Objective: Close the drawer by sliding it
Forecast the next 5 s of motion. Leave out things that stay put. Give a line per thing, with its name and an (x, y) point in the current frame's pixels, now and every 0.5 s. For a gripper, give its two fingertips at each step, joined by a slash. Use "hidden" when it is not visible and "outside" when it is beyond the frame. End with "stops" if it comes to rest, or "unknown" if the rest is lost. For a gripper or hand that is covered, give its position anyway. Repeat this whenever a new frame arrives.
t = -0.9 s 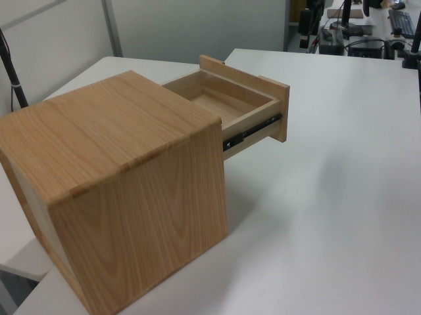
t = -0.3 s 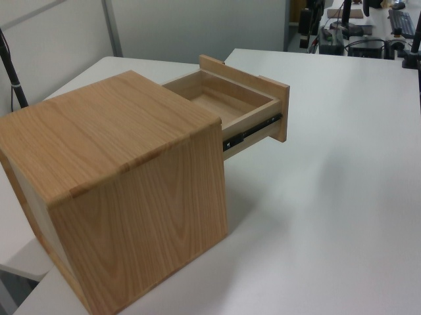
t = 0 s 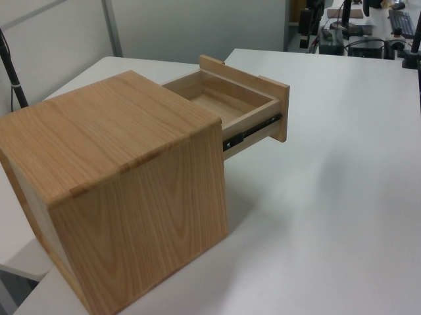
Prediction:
wooden drawer: (224, 105) (224, 105) (224, 105) (224, 105) (221, 106) (215, 109) (191, 118) (165, 129) hidden hidden hidden
gripper: (312, 36)/(303, 48) (312, 36)/(303, 48) (310, 40)/(301, 51) (279, 61)/(277, 62) (248, 79)/(248, 79) (241, 93)/(241, 93) (224, 103)/(223, 103) (199, 120)/(198, 120) (189, 125)/(189, 125) (185, 121)/(185, 121) (206, 100)/(206, 100)

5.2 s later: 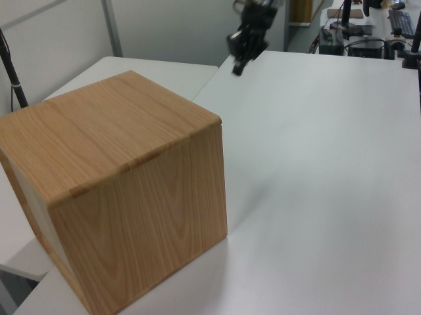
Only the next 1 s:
gripper: (233, 78)/(232, 78) (299, 40)/(299, 40) (312, 42)/(309, 44)

